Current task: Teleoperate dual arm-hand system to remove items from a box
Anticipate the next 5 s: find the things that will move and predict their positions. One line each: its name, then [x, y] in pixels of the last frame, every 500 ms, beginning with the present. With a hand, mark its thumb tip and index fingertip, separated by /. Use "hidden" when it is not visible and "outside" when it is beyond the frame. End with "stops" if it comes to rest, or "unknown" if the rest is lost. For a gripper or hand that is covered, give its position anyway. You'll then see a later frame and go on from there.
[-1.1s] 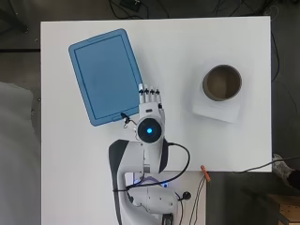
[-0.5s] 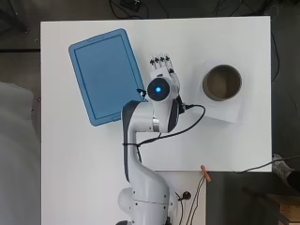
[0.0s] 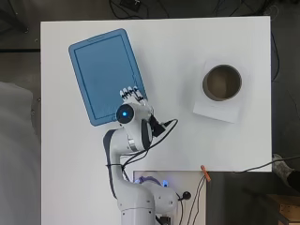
blue plastic lid: [108, 77] [104, 73] [101, 68] [106, 50] [112, 29] [119, 8] [124, 13] [128, 18] stops
clear plastic box: [109, 78] [105, 75] [101, 71] [100, 71] stops
red snack packet: hidden hidden hidden hidden hidden [96, 78] hidden hidden hidden hidden [189, 74]
five-fingered robot hand: [123, 112]/[121, 91] [118, 107]/[115, 90] [113, 103]/[109, 88] [97, 110]/[87, 100] [79, 120]/[60, 114] [61, 130]/[34, 128] [78, 103]/[66, 93] [92, 82]/[93, 66] [96, 75]/[98, 62] [136, 70]/[139, 57] [197, 80]/[201, 66]

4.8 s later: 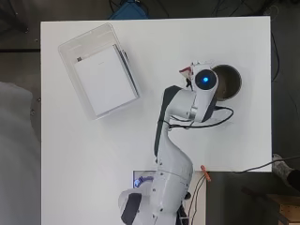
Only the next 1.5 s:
red snack packet: [189, 74] hidden hidden [228, 87]
five-fingered robot hand: [187, 80]/[192, 66] [211, 80]/[215, 66] [217, 80]/[220, 59] [202, 81]/[207, 49]

